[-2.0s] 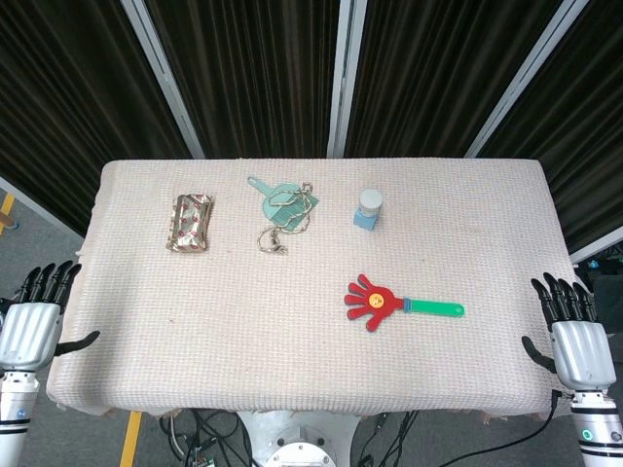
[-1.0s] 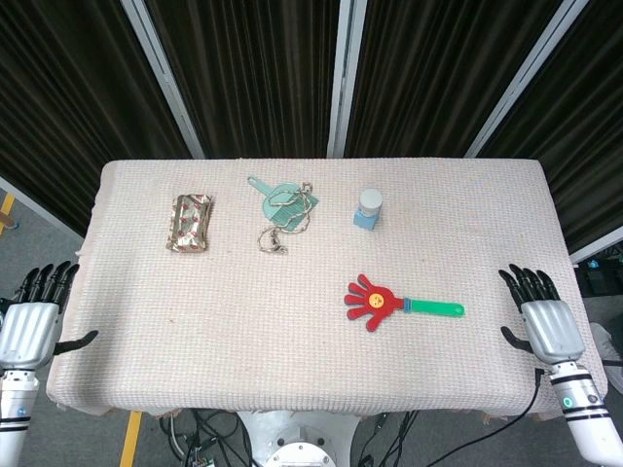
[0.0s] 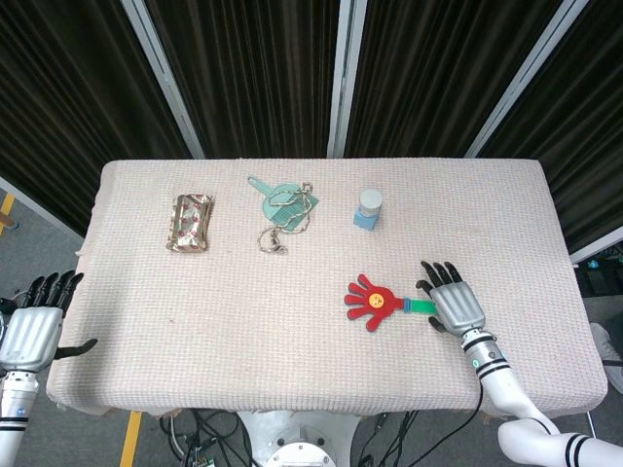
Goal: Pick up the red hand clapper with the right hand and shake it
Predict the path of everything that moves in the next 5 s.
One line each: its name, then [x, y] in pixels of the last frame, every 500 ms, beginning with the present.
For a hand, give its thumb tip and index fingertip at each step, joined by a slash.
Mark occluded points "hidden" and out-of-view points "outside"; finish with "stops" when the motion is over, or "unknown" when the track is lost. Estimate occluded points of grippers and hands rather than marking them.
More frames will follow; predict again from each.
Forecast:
red hand clapper with green handle: [397, 305] [397, 305] [397, 305] [398, 304] [397, 304] [394, 304] [393, 297] [392, 283] [393, 266] [402, 246] [426, 231]
right robot hand: [429, 317]/[417, 285] [422, 316]/[412, 292] [422, 313]/[413, 295] [422, 312]/[416, 297] [422, 312]/[415, 297] [421, 302]/[415, 289] [421, 294]/[415, 281] [420, 288]/[416, 275] [420, 279]/[418, 264] [430, 268]/[429, 252] [454, 262]/[455, 242]

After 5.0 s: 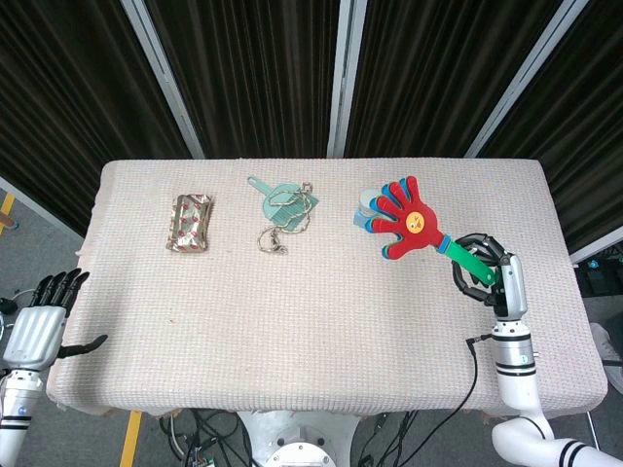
red hand clapper with green handle: [426, 231] [386, 266] [381, 276] [396, 246] [397, 252] [393, 262] [410, 230] [400, 250] [393, 284] [399, 290] [402, 293]
right robot hand: [454, 262]/[455, 242] [418, 285]/[413, 269] [413, 289]/[407, 273] [424, 274]/[420, 255] [425, 279]/[420, 262] [423, 282]/[417, 266] [436, 266]/[431, 249] [428, 277]/[422, 259] [422, 293]/[416, 277] [430, 300]/[423, 282] [439, 311]/[429, 273]

